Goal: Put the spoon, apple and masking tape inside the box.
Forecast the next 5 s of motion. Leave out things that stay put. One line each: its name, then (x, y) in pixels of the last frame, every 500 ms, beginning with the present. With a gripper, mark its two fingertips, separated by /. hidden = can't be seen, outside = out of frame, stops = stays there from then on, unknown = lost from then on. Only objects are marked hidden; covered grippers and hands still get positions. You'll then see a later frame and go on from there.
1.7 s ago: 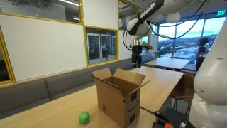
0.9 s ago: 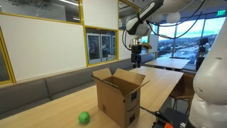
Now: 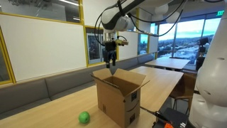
gripper: (114, 66)/(109, 68) (99, 70)/(92, 73) (86, 85)/(76, 91) (85, 107)/(70, 118) (92, 120)/outside outside outside outside outside outside outside

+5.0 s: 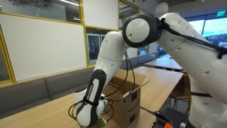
spoon with yellow handle: hidden hidden hidden hidden (95, 105) (99, 89) (107, 75) (113, 69) (118, 69) (123, 68) (126, 68)
open cardboard box: (119, 96) (119, 96) (120, 96) (121, 96) (123, 95) (123, 95) (123, 95) (125, 92) (126, 91) stops
gripper: outside outside outside (96, 127)/outside (94, 102)/(90, 104) (97, 81)/(93, 82) (106, 70)/(103, 71) (113, 64)/(110, 65) (115, 59)/(112, 60) (121, 59)/(118, 60) (127, 70)/(124, 71)

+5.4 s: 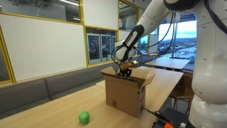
gripper: (128, 80)/(125, 81) (127, 84)/(123, 85) (127, 82)/(119, 85) (122, 81)/(113, 83) (116, 69)/(107, 71) (107, 64)/(97, 66) (96, 75)/(86, 78) (89, 93)/(78, 99) (87, 106)/(76, 113) (86, 111)/(75, 118) (88, 112)/(78, 120)

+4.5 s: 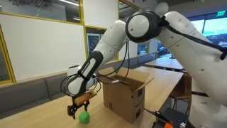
green apple: (84, 117) (84, 117) (84, 117) (84, 117) (84, 113) (84, 95) (88, 74) (102, 63) (117, 66) (124, 76) hidden
gripper: (86, 111)/(75, 118) (88, 112)/(78, 120) (88, 113)/(79, 120) (88, 114)/(80, 121) (88, 110)/(80, 116) (88, 93)/(80, 97) (92, 74)/(83, 76) (106, 61)/(98, 64) (122, 65)/(114, 68) (129, 76)/(121, 78) (129, 83)/(120, 86)

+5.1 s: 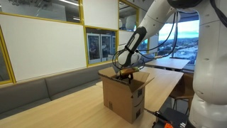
gripper: (129, 84)/(120, 86) (128, 82)/(119, 85) (124, 72)/(115, 75) (114, 66)/(103, 69) (99, 72)/(86, 75) (84, 90)/(69, 95) (79, 111)/(62, 119) (77, 127)/outside outside outside outside

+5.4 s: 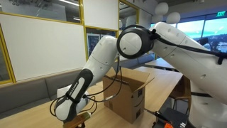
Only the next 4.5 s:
black tape roll: hidden hidden hidden (72, 119) (77, 96) (89, 75) (107, 65) (118, 72) (127, 81) hidden
gripper: outside outside outside (83, 116)/(79, 118) (86, 94)/(82, 95) (97, 71)/(94, 72) (115, 63)/(112, 64) (129, 69)/(126, 70) (136, 81)/(133, 82) (138, 86)/(134, 88)

